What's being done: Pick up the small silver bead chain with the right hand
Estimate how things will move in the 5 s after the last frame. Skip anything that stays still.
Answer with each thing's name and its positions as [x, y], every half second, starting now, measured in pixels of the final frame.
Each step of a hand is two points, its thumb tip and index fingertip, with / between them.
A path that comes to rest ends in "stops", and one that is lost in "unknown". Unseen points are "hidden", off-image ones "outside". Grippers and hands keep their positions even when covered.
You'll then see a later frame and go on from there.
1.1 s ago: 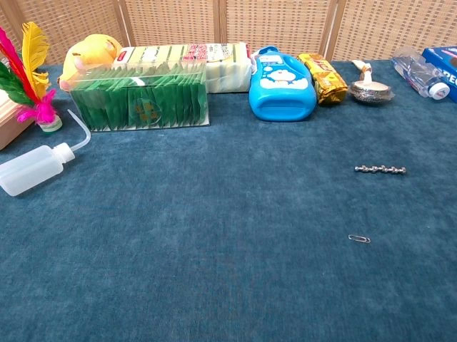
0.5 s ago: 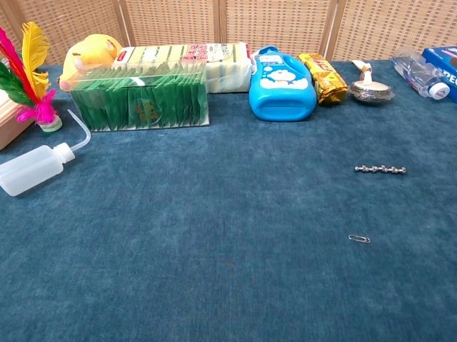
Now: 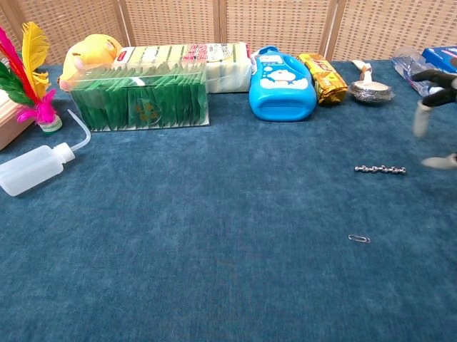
small silver bead chain: [380, 170] [380, 170] [380, 170] [380, 170] [380, 170] [380, 169] [380, 169] [379, 169] [361, 157] [350, 150] [335, 163]
right robot hand: [424, 162]/[418, 134] [379, 163]/[371, 139] [367, 169]/[360, 147] [365, 172]/[362, 155] [363, 175]/[359, 158] [363, 174]/[360, 162] [362, 173]/[361, 162] [361, 173]/[361, 162] [351, 156]/[351, 144] [346, 145]/[346, 132] [335, 152]/[333, 138]

